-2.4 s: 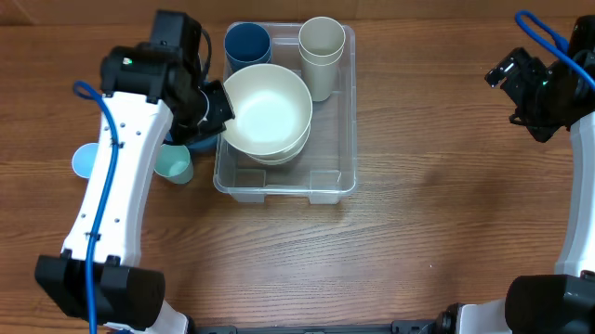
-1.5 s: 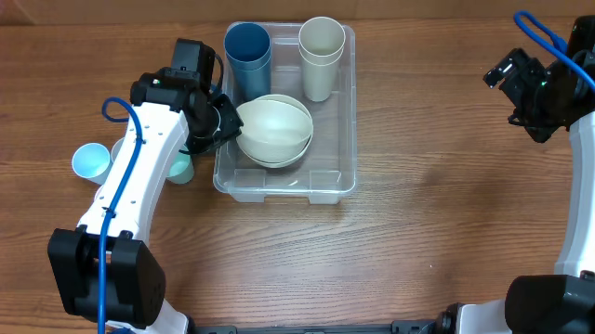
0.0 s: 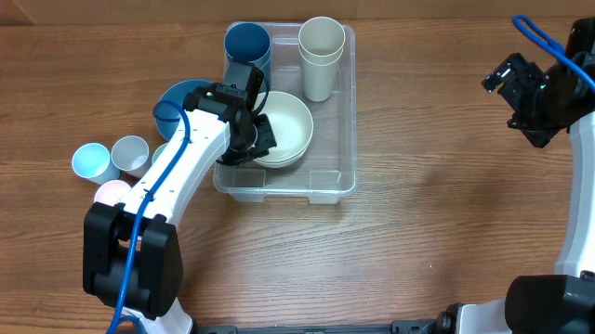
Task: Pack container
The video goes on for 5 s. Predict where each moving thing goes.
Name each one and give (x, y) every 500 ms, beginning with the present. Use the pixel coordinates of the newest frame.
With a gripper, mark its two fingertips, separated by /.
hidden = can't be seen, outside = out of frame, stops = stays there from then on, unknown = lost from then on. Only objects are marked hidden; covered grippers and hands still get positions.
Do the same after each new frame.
blue bowl: (191, 115) (191, 115) (191, 115) (191, 115) (191, 112) (187, 102) (164, 75) (218, 84) (269, 108) (272, 114) (272, 124)
robot's left gripper: (259, 152)/(262, 151) (184, 113)/(207, 96) (151, 124)/(169, 110) (145, 120)/(161, 107) (157, 124)/(162, 120) (159, 119)/(159, 119) (134, 88)/(134, 88) (159, 111)/(160, 110) (228, 131)/(228, 131) (233, 134)/(243, 126) (167, 151)/(189, 133)

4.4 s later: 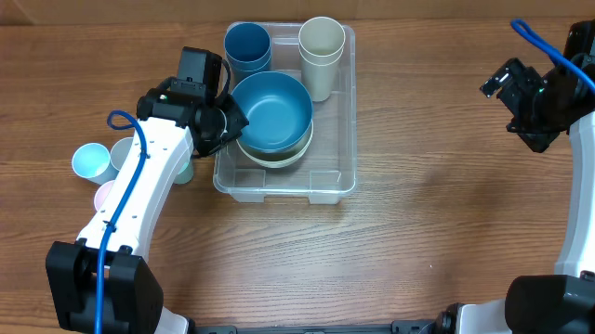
blue bowl: (271, 111) (272, 124) stops
small light blue cup: (95, 163) (95, 163) (95, 163) (95, 163) (95, 163) (95, 156) (169, 144) (262, 131) (319, 128) (323, 140) (327, 153)
robot's left gripper: (234, 130)/(235, 130) (193, 142)/(210, 129) (48, 204)/(70, 171) (53, 193)/(67, 167) (72, 180)/(83, 162) (80, 164)/(80, 164) (52, 142)/(52, 142) (205, 104)/(205, 104) (317, 138)/(317, 138) (313, 141)/(316, 141) (300, 132)/(319, 132)

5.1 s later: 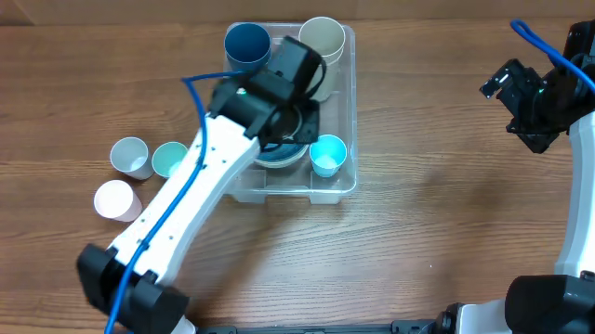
small grey cup: (132, 158) (132, 158) (132, 158) (132, 158) (198, 150) (265, 143) (331, 135) (330, 140) (328, 145) stops
robot's left gripper: (295, 127)/(309, 127) (123, 156)/(148, 141) (100, 161)/(113, 149) (114, 164)/(123, 157) (109, 150)/(109, 150) (229, 102)/(229, 102) (314, 131)/(314, 131) (305, 138)/(312, 139) (214, 136)/(245, 131) (113, 157)/(140, 142) (86, 201)/(102, 181)

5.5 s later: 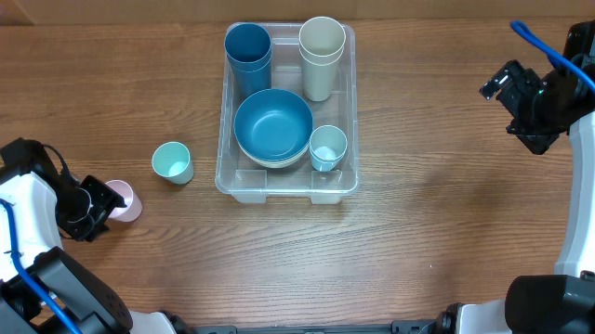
small pink cup: (117, 200) (177, 176) (247, 147) (281, 142) (293, 153) (299, 163) (301, 166) (310, 170) stops
small mint green cup: (173, 162) (173, 162) (173, 162) (173, 162) (173, 162) (173, 162) (173, 162) hidden (173, 162) (189, 148) (205, 135)
robot's left gripper: (110, 227)/(125, 206) (121, 218)/(121, 218) (183, 139)/(183, 139) (286, 155)/(286, 155) (276, 158)/(277, 158) (283, 170)/(283, 170) (272, 165)/(276, 164) (241, 170)/(258, 166) (110, 177)/(132, 158) (154, 176)/(164, 167) (158, 162)/(158, 162)

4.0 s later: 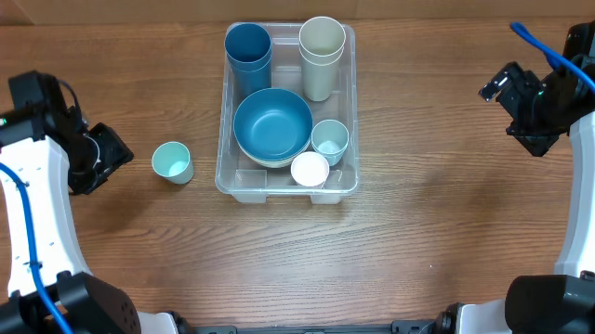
small mint green cup: (173, 162) (189, 148) (205, 135) (285, 148) (299, 158) (311, 167) stops
robot's left gripper: (110, 177)/(132, 158) (154, 176)/(164, 167) (158, 162)/(158, 162) (284, 153)/(284, 153) (289, 159)/(291, 159) (251, 127)/(286, 123) (114, 121)/(162, 94) stops
robot's right gripper: (481, 94)/(515, 133) (481, 94)/(515, 133) (481, 93)/(515, 133) (481, 94)/(515, 133) (481, 94)/(515, 133) (481, 95)/(514, 135) (481, 96)/(514, 135) (481, 96)/(514, 135) (482, 50)/(530, 75) (492, 67)/(557, 73) (469, 156)/(530, 159)

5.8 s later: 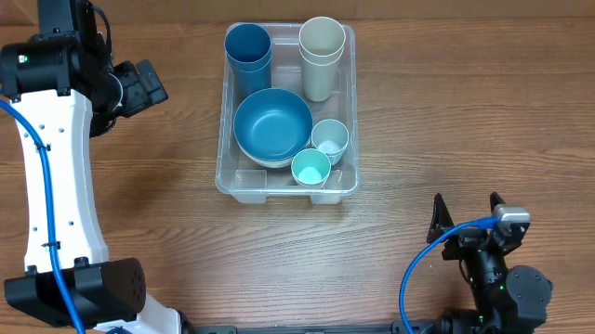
robot's left gripper: (112, 121)/(160, 95) (112, 121)/(160, 95) (112, 121)/(160, 95) (100, 108)/(151, 85) (108, 135)/(172, 138) (150, 204)/(202, 208) (163, 215)/(212, 220) stops
robot's right gripper: (437, 195)/(489, 195) (419, 206)/(464, 204) stops

